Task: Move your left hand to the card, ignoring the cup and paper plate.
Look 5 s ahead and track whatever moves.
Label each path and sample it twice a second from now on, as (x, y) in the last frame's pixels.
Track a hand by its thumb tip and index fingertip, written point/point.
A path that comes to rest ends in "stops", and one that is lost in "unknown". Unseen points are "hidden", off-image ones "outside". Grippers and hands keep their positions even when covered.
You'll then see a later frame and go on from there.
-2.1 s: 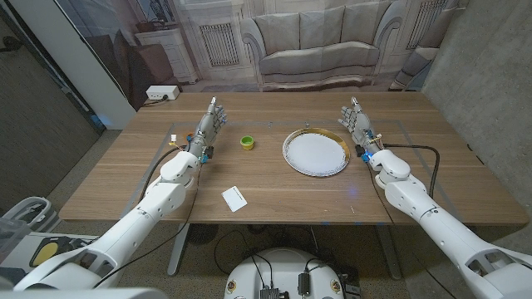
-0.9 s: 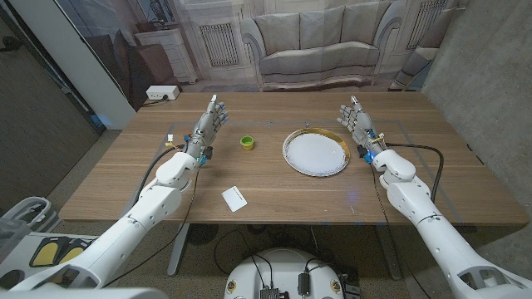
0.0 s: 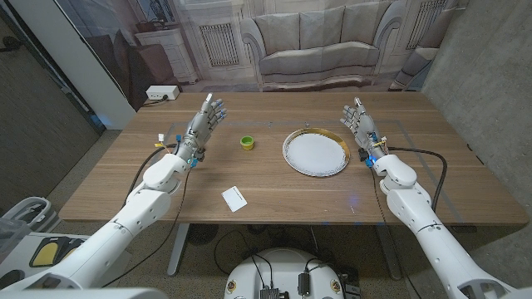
left robot hand: (211, 94)/(220, 100) (206, 96)/(217, 100) (201, 98)/(212, 102) (196, 101)/(208, 104) (197, 105)/(209, 107) (199, 109)/(209, 110) (201, 113)/(212, 114) (205, 118)/(214, 117) (205, 122)/(214, 120) (207, 127)/(214, 123) (207, 131)/(214, 127)

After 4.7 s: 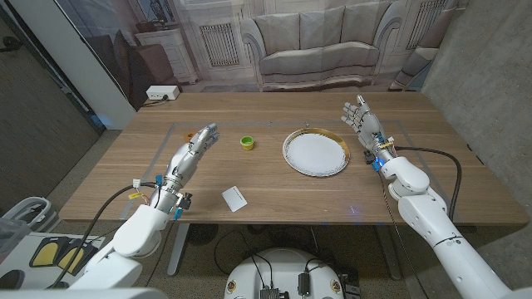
left robot hand: (208, 128)/(214, 125) (207, 134)/(214, 129) (208, 143)/(213, 135) (210, 149)/(212, 139) (213, 154)/(211, 142) (218, 158)/(212, 144) (225, 163)/(215, 146) (229, 168)/(217, 149) (231, 170)/(216, 149) stops

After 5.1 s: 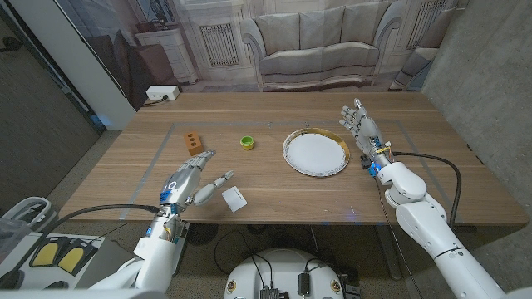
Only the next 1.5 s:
left robot hand: (233, 173)/(215, 151) (235, 173)/(218, 152) (239, 176)/(222, 156) (242, 178)/(225, 159)

